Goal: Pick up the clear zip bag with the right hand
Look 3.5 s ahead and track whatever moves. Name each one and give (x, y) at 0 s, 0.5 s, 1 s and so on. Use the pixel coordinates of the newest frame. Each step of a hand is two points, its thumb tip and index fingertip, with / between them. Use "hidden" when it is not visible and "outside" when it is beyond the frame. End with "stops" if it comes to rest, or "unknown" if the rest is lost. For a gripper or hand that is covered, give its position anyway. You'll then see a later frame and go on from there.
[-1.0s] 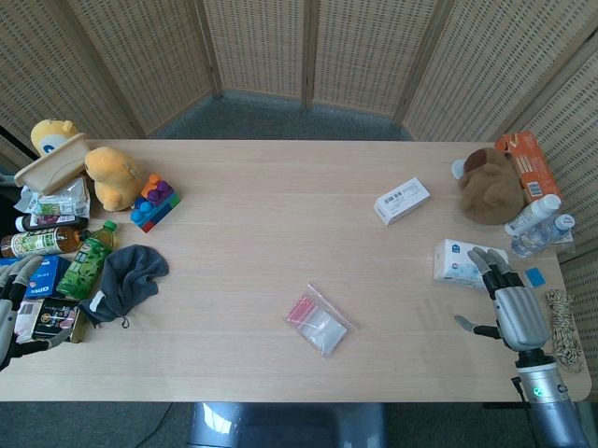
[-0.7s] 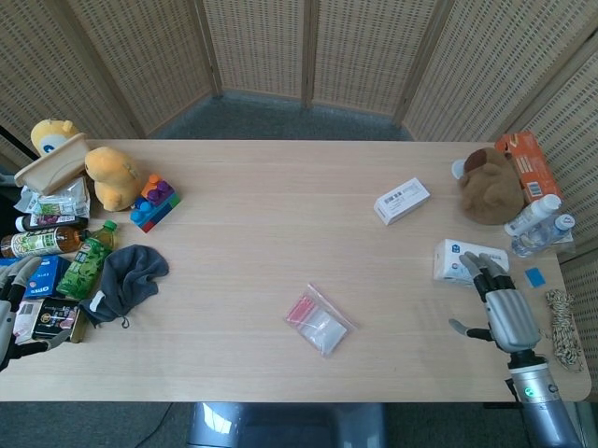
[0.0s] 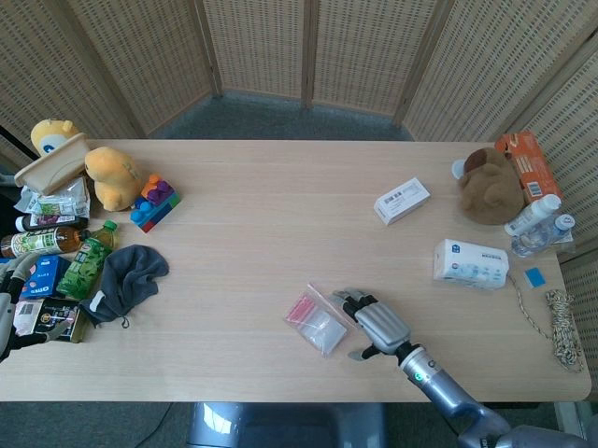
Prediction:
clear zip bag: (320, 321) (320, 321) (320, 321) (320, 321) (323, 332) (323, 319) (313, 287) (304, 270)
right robot hand: (349, 355)/(330, 298) (322, 362)/(300, 306) (317, 358)/(294, 303) (318, 354)/(298, 298) (317, 348)/(307, 320) (313, 332)/(307, 307) (301, 298)/(296, 274) (291, 281)/(285, 257)

